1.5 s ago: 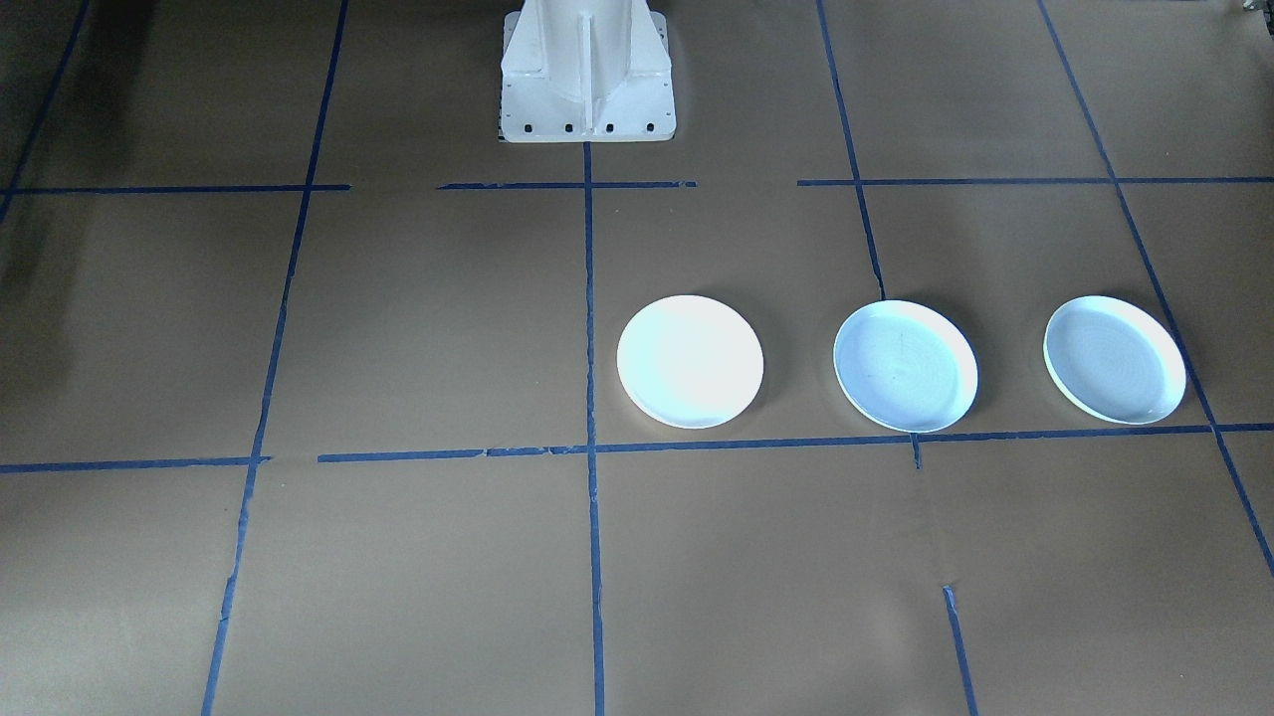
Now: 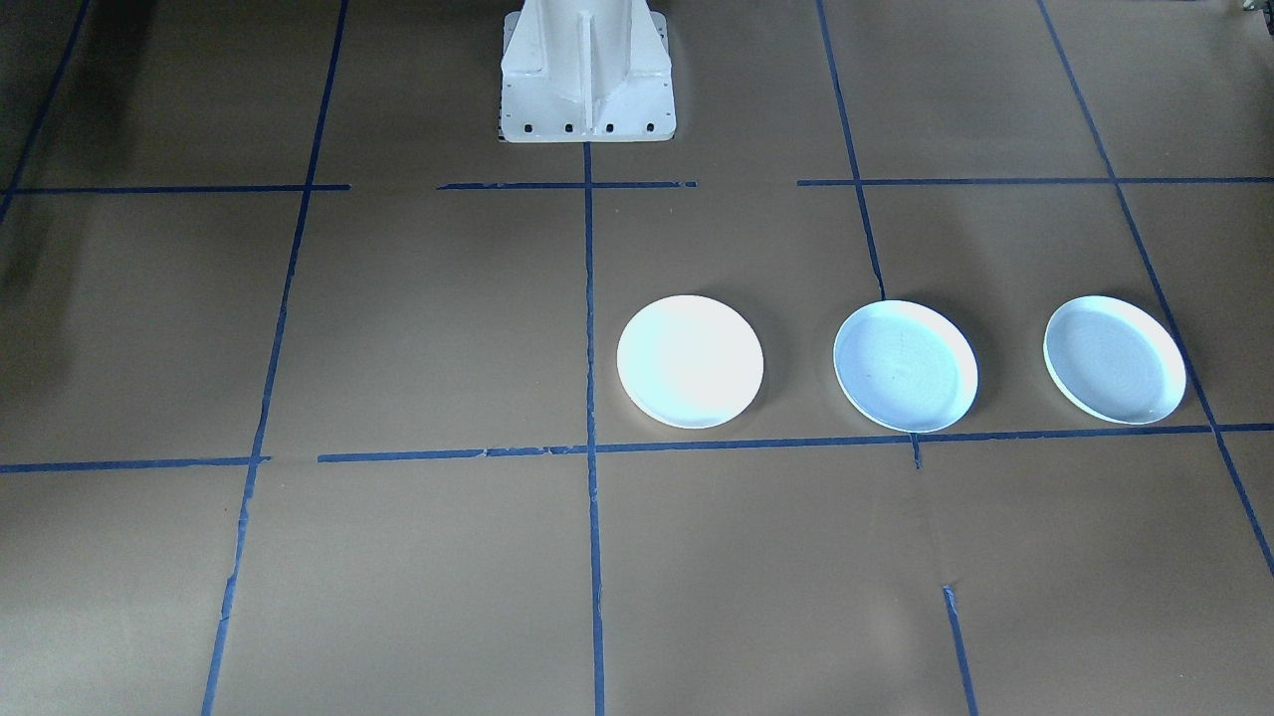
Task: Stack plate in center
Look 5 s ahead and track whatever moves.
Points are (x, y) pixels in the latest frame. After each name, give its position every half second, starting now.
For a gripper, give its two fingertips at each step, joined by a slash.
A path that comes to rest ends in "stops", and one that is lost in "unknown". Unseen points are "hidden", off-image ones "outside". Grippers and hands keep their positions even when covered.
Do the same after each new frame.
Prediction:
light blue plate: (1115, 360) (1115, 360) (1115, 360) (1115, 360) (1115, 360) (1115, 360) (1115, 360) (1113, 360) (1107, 359) (1097, 357) (1087, 355)
gripper: outside outside (1206, 332)/(1206, 344) (1199, 338)/(1197, 351) (1180, 348)/(1178, 361) (1158, 356)/(1160, 366) (1148, 357)/(1150, 367) (1150, 359)/(1152, 368) (1160, 359)/(1160, 367) (1153, 356)/(1154, 364) (1146, 353)/(1147, 361)

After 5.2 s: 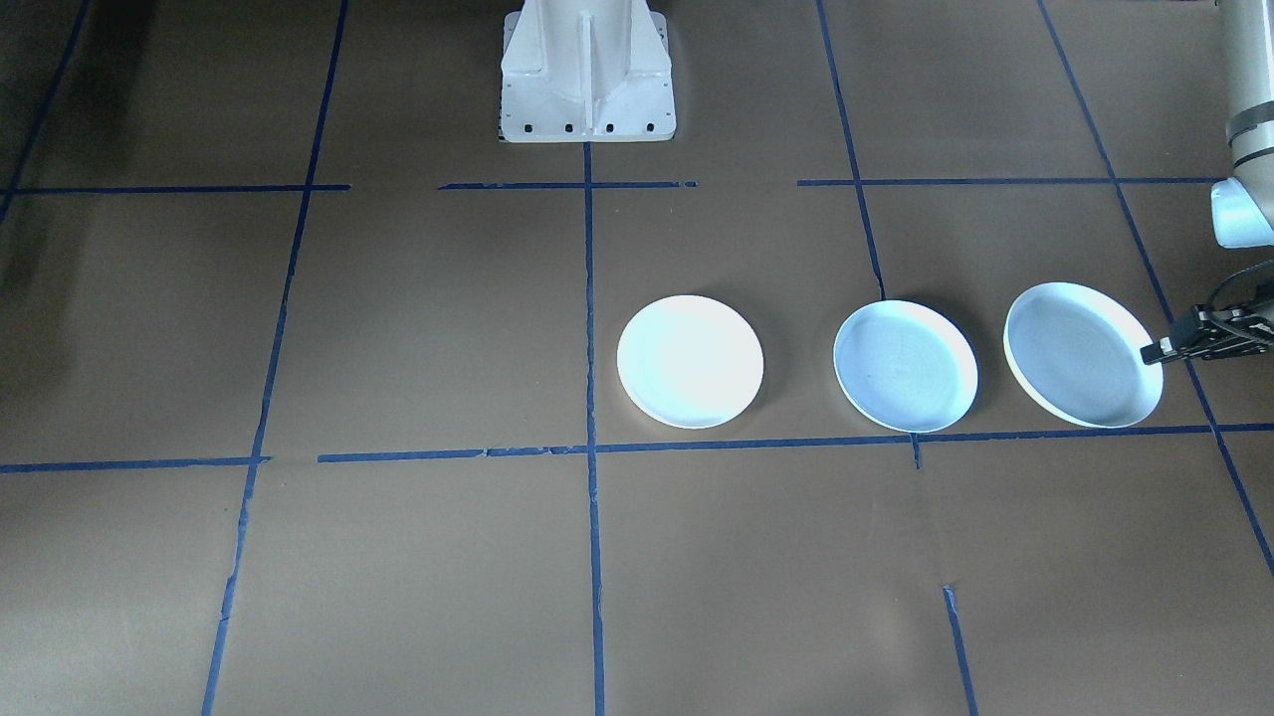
light blue plate: (1083, 354) (1008, 366) (954, 373) (940, 369) (925, 366) (915, 364) stops
gripper: (1143, 352)/(1145, 360) (1069, 361)/(1070, 368) (1016, 365)/(1016, 373) (1002, 363)/(1002, 371) (987, 361)/(989, 369) (977, 360)/(979, 368) (976, 360)/(978, 368) (964, 361)/(964, 371) (937, 363)/(934, 378) (911, 366)/(903, 386) (818, 357)/(814, 376)

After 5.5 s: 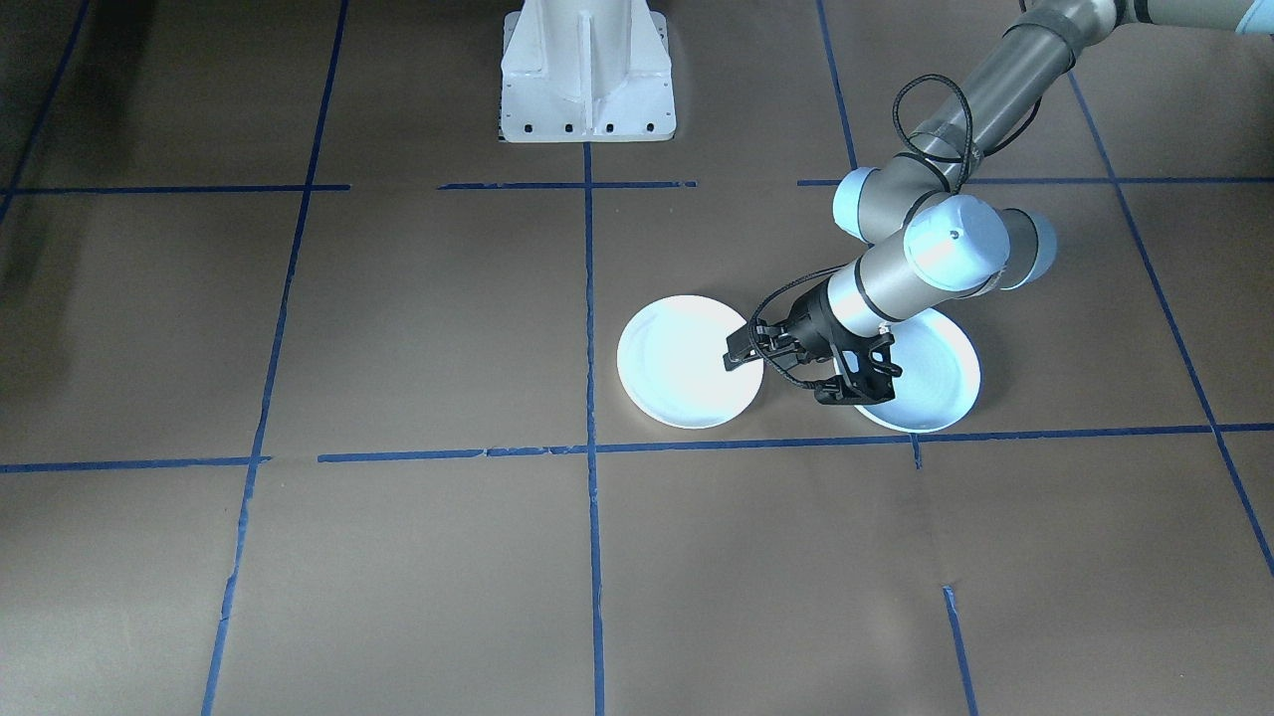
white plate: (689, 362) (689, 362) (677, 365) (739, 360) (818, 352) (898, 344) (947, 349) (951, 358) (938, 366) (928, 367) (919, 365)
gripper: (727, 348)/(727, 366) (721, 348)/(721, 364) (737, 356)/(737, 366) (805, 350)/(805, 358) (884, 340)/(885, 348) (963, 330)/(965, 338) (1011, 331)/(1013, 339) (1014, 338)/(1016, 346) (1002, 346)/(1004, 354) (994, 345)/(994, 355) (986, 342)/(986, 353)

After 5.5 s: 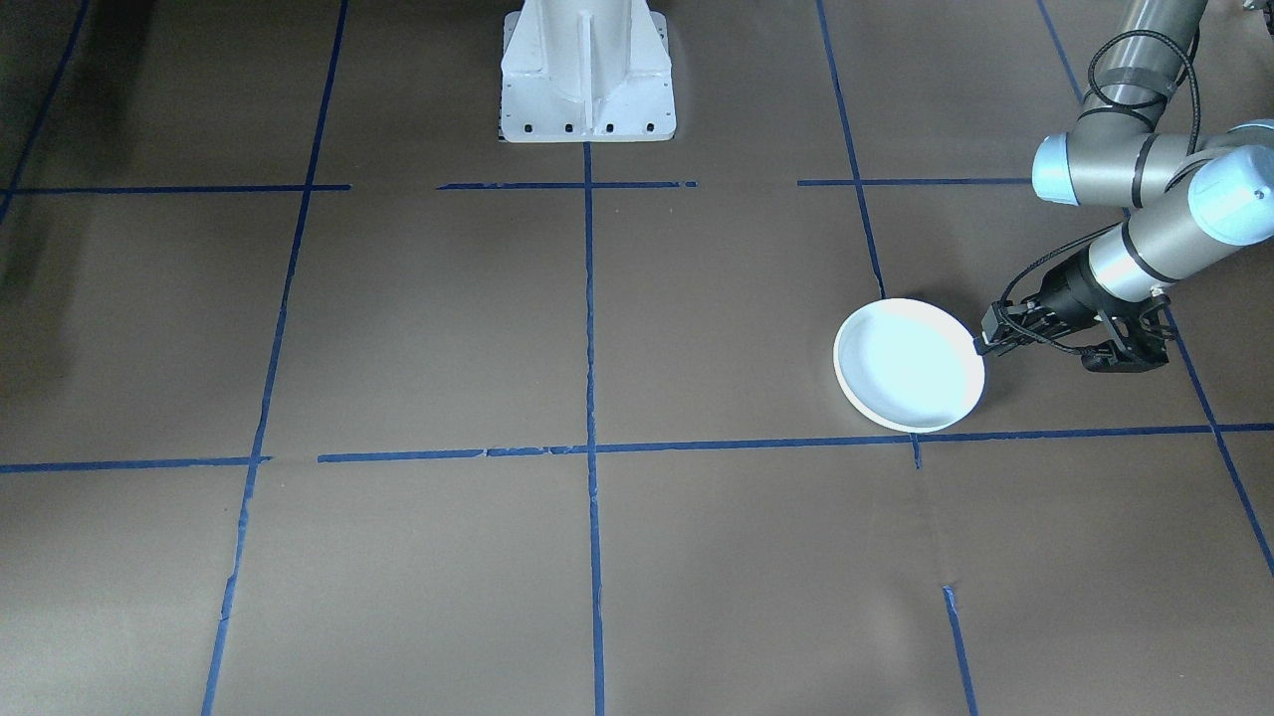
gripper: (979, 338)/(977, 352) (1036, 334)/(1031, 353) (1087, 330)/(1081, 354) outside outside outside outside outside outside outside outside

